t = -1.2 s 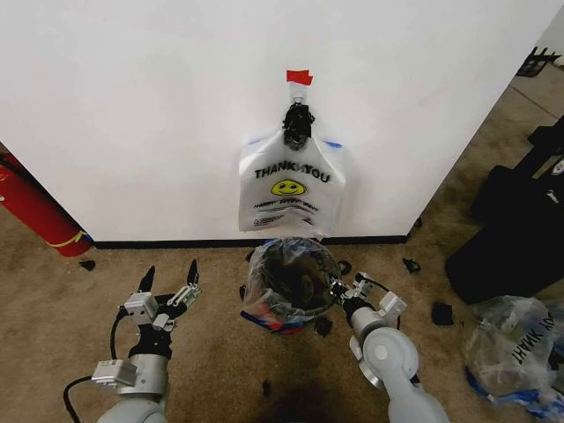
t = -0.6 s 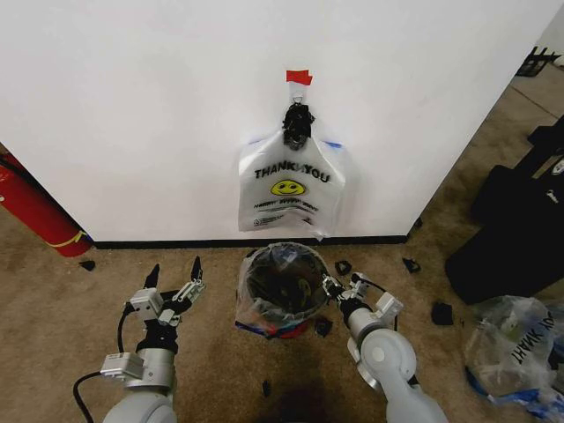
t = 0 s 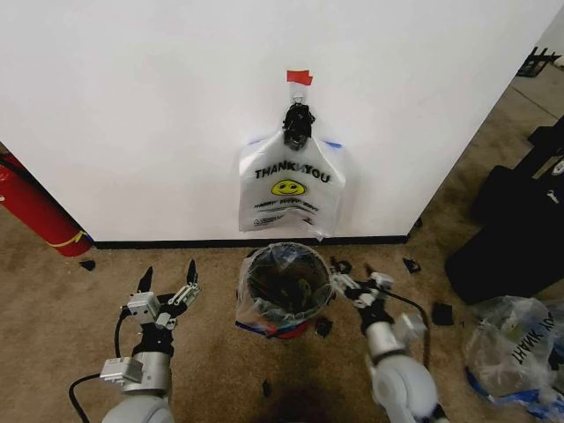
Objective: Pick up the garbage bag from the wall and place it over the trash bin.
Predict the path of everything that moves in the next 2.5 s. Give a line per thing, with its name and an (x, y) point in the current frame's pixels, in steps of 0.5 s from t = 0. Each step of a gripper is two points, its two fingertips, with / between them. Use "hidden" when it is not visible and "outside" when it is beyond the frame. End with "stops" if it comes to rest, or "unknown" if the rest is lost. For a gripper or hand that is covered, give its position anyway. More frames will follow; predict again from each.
robot's left gripper: (152, 267)/(191, 260) (158, 264)/(200, 261) (155, 256)/(198, 253) (169, 257)/(213, 256) (161, 264)/(205, 262) (154, 261)/(197, 257)
robot's right gripper: (356, 268)/(329, 261) (430, 276)/(386, 271) (454, 274)/(404, 269) (455, 269)/(403, 265) (444, 270)/(392, 268) (435, 269)/(383, 269)

